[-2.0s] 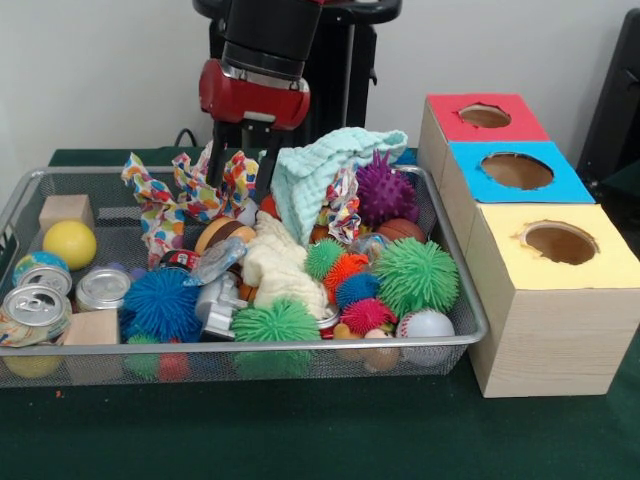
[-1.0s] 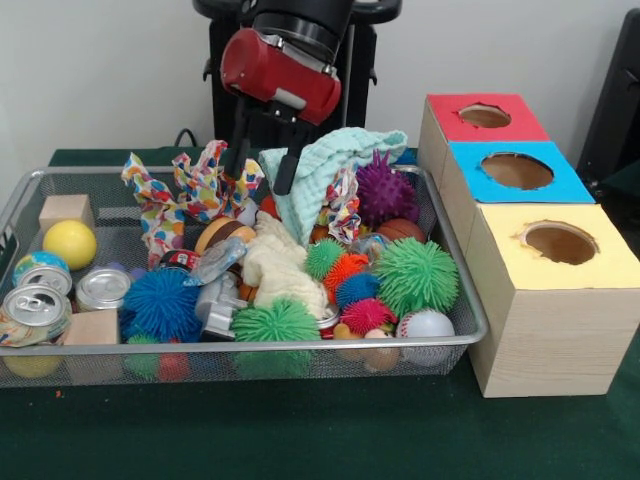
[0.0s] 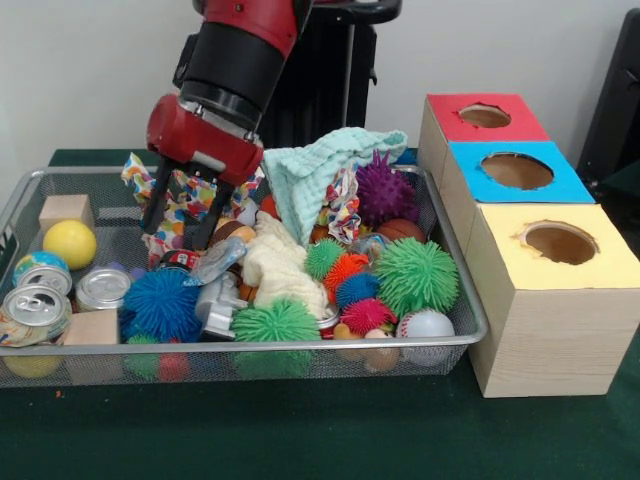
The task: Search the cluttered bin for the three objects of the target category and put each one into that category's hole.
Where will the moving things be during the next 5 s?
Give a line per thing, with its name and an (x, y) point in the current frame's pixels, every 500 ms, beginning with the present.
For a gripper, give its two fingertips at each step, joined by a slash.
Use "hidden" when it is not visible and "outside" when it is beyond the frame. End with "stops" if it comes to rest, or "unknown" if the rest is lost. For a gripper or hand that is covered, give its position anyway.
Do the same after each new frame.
crushed clear plastic bottle: (216, 261) (216, 262) (216, 264) (217, 263) (217, 263) (217, 263) (217, 263) (217, 263) (214, 265) (203, 268) (201, 273)
gripper: (188, 246)/(151, 233) (190, 265)/(156, 256) (181, 263)/(146, 253) (171, 242)/(133, 229) (169, 211)/(130, 196) (246, 219)/(210, 205) (306, 231)/(273, 220) (264, 245)/(233, 235) (249, 254)/(218, 245) (229, 265)/(198, 258) (219, 273)/(203, 269)

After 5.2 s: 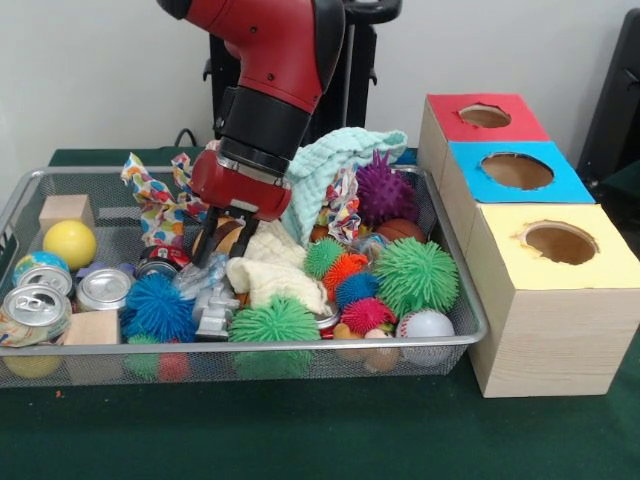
crushed clear plastic bottle: (202, 276) (202, 276) (196, 227) (205, 186) (238, 193) (330, 186) (413, 143) (475, 112) (496, 131) (506, 145) (519, 162)
gripper: (218, 273)/(202, 269) (218, 272)/(202, 268) (214, 223)/(197, 217) (222, 179)/(205, 173) (271, 188)/(254, 184) (343, 185)/(326, 182) (430, 132)/(415, 130) (495, 103)/(479, 101) (518, 133)/(500, 130) (527, 145)/(509, 142) (545, 169)/(517, 164)

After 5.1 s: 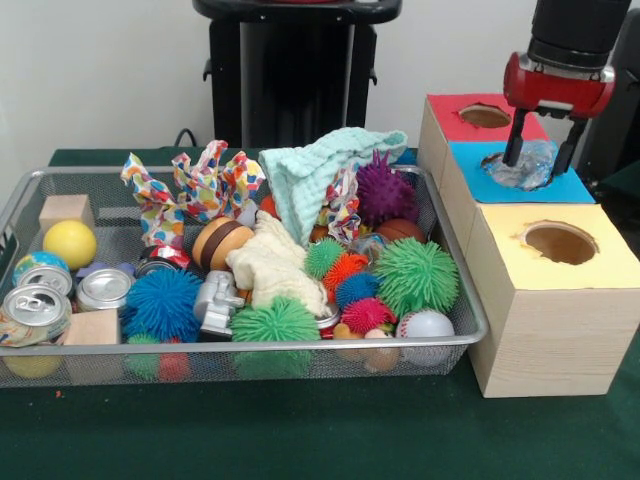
mint green cloth: (318, 174) (318, 174) (318, 174) (318, 174) (319, 174) (321, 174) (327, 173) (334, 171) (338, 169) (345, 168) (348, 175)
purple spiky ball: (383, 193) (383, 193) (383, 193) (383, 193) (383, 193) (383, 193) (385, 193) (388, 193) (390, 193) (394, 196) (393, 204)
polka-dot wrapping paper: (217, 185) (217, 185) (217, 185) (217, 185) (217, 185) (206, 184) (203, 180) stops
gripper: (547, 173)/(512, 168) (546, 176)/(511, 171) (549, 163)/(513, 158) (479, 122)/(442, 116) (280, 144)/(247, 136) (250, 171)/(219, 168) (276, 176)/(245, 176) (310, 173)/(278, 175) (333, 162)/(301, 164) (371, 165)/(339, 169) (403, 197)/(373, 202)

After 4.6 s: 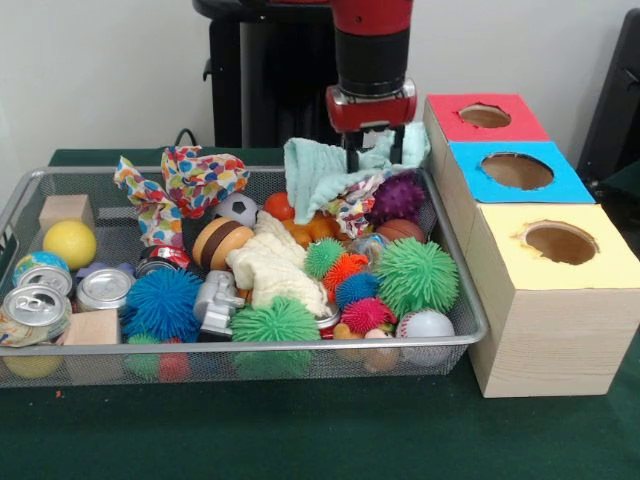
crushed clear plastic bottle: (369, 250) (367, 251) (362, 254) (360, 254) (356, 253) stops
mint green cloth: (346, 168) (348, 177) (334, 188) (307, 194) (256, 193) (165, 181) (150, 185) (177, 192) (200, 184) (209, 175) (209, 175)
purple spiky ball: (395, 197) (392, 205) (383, 211) (357, 216) (299, 216) (189, 187) (175, 194) (206, 215) (223, 209) (236, 199) (236, 199)
cream knitted cloth: (276, 266) (275, 266) (269, 264) (261, 265) (248, 264) (231, 252) (230, 244) (237, 247) (233, 251) (226, 251) (226, 251)
crumpled colorful paper: (353, 206) (346, 213) (335, 220) (310, 226) (258, 228) (171, 215) (155, 220) (171, 231) (182, 220) (190, 213) (190, 213)
polka-dot wrapping paper: (202, 180) (198, 179) (177, 188) (165, 194) (155, 196) (132, 198) (119, 197) (122, 195) stops
polka-dot wrapping paper: (152, 204) (148, 205) (127, 216) (117, 220) (109, 219) (91, 214) (81, 210) stops
wooden toy burger: (222, 245) (220, 246) (207, 248) (196, 249) (174, 247) (121, 243) (108, 245) (110, 243) (114, 243) stops
gripper: (386, 174)/(355, 178) (394, 203)/(364, 207) (347, 222)/(343, 222) (326, 230)/(323, 230) (269, 211)/(266, 211) (132, 190)/(129, 190) (131, 198)/(127, 198) (178, 204)/(142, 210) (244, 183)/(208, 190) (386, 157)/(355, 164) (431, 165)/(402, 173)

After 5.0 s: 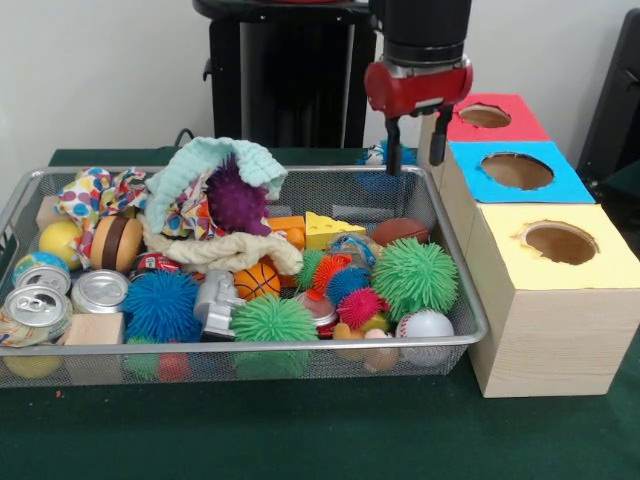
crushed clear plastic bottle: (353, 251) (353, 251) (353, 251) (353, 251) (353, 251) (353, 251) (352, 251) (350, 252) (350, 252) (340, 252) (338, 251)
gripper: (431, 165)/(402, 173) (376, 192)/(346, 198) (358, 195)/(328, 200) (359, 210)/(327, 214) (357, 213)/(325, 218) (350, 229)/(317, 234) (356, 241)/(322, 246) (417, 244)/(386, 250) (435, 242)/(404, 248) (395, 243)/(364, 247) (381, 239)/(350, 243)

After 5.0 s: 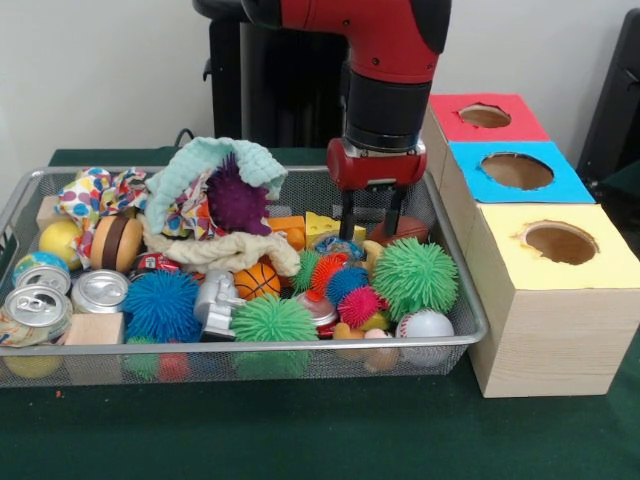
crushed clear plastic bottle: (338, 251) (337, 251) (333, 253) (324, 258) (342, 248) (345, 239) (349, 222) (344, 226) (334, 244) (333, 243) (326, 237)
yellow toy cheese wedge: (331, 231) (331, 231) (331, 231) (331, 231) (331, 230) (327, 229) (318, 226) (320, 225) (329, 223) (328, 223) (323, 221)
gripper: (381, 239)/(350, 243) (365, 236)/(334, 239) (329, 234)/(298, 236) (309, 249)/(276, 250) (310, 265)/(277, 267) (309, 268)/(277, 270) (317, 234)/(285, 237) (342, 200)/(311, 203) (373, 234)/(339, 232) (356, 254)/(322, 251) (340, 244)/(308, 240)

